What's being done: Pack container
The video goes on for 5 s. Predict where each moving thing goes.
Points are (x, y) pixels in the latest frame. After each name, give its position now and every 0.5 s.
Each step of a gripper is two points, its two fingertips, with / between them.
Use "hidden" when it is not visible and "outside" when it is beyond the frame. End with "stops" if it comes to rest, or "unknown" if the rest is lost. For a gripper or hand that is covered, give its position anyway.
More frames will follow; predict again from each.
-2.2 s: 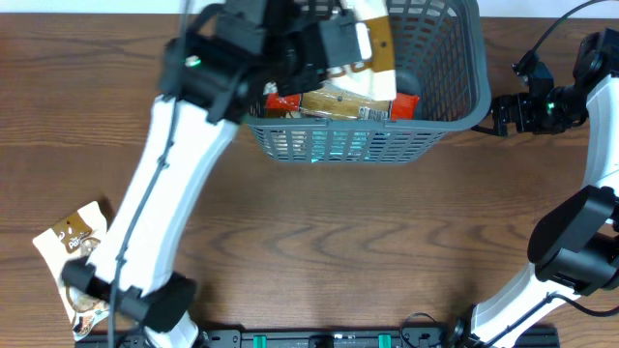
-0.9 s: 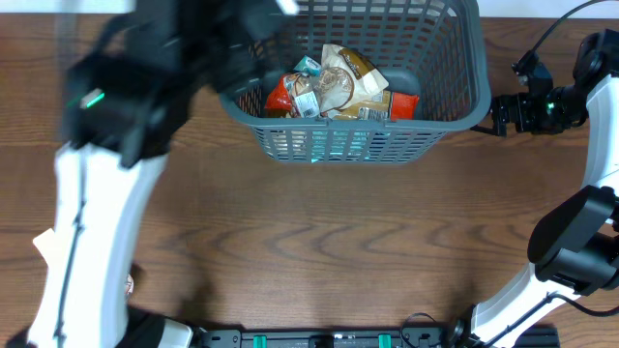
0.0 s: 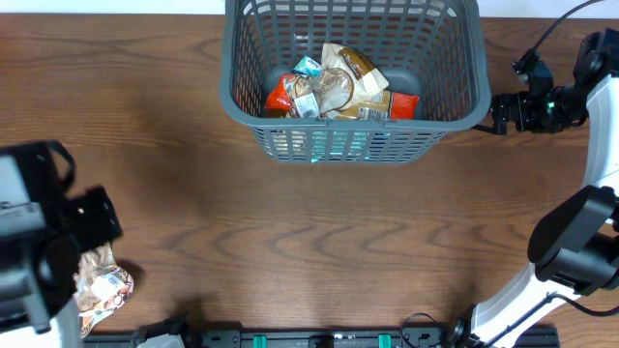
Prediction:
white and brown food pouch: (85, 267) (85, 267) (85, 267) (85, 267) (85, 267) (85, 267) (85, 267) (83, 262) (80, 224) (111, 135) (192, 39)
left gripper: (95, 193)/(112, 234) (91, 222)/(118, 252) (71, 197)/(97, 222) (87, 201)/(110, 224) (92, 208)/(114, 232) (87, 218)/(107, 245) (85, 232)/(121, 263) (85, 241)/(105, 260) (87, 212)/(100, 225) (120, 127)/(131, 141) (198, 29)/(203, 46)

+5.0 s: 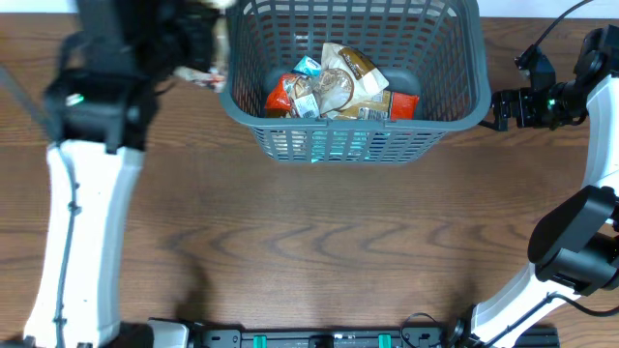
white and brown food pouch: (192, 39) (324, 56) (316, 72) (310, 88) (307, 96) stops
left gripper: (198, 29)/(203, 46) (317, 52)/(325, 68) (312, 70)/(320, 85) (306, 82)/(314, 99) (293, 67)/(303, 94) (234, 46)/(242, 84) (137, 60)/(137, 106) (135, 105)/(141, 148) (160, 152)/(163, 195) (174, 183)/(173, 226) (182, 194)/(180, 239)
right gripper: (479, 122)/(479, 104) (479, 122)/(479, 104) (479, 122)/(479, 104) (479, 122)/(479, 104) (479, 123)/(479, 104) (484, 102)/(484, 86) (494, 61)/(494, 50) (508, 81)/(508, 65) (509, 140)/(508, 116) (476, 203)/(475, 175) (464, 227)/(462, 197)

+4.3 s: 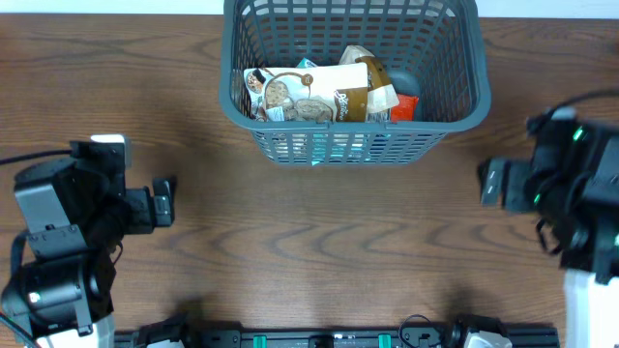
left gripper: (170, 178)/(170, 220) (179, 189)/(177, 234) (188, 201)/(185, 247) (189, 200)/(185, 247) (189, 200)/(185, 247) (189, 200)/(185, 247) (189, 200)/(185, 247) (189, 200)/(185, 247) (189, 200)/(185, 247) (180, 204)/(189, 241) (143, 210)/(208, 207)
right gripper: (481, 193)/(481, 166) (469, 217)/(468, 188) (457, 242)/(455, 210) (457, 246)/(455, 213) (438, 211)/(488, 222) (424, 195)/(491, 185) (428, 192)/(495, 189) (434, 190)/(501, 191) stops

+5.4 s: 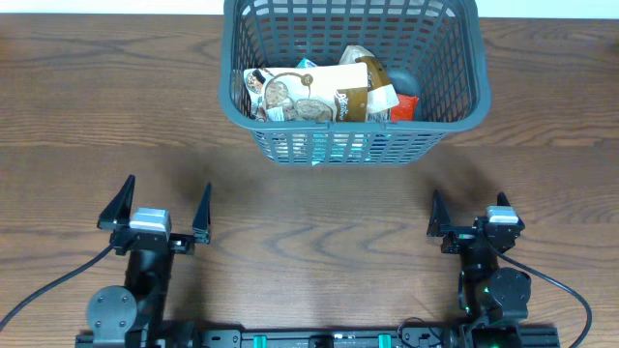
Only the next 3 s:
left gripper: (133, 175)/(210, 183) (137, 188)/(207, 188) (142, 193)/(209, 191) (148, 193)/(213, 191) (155, 193)/(218, 192) (160, 193)/(221, 192) (161, 193)/(222, 192)

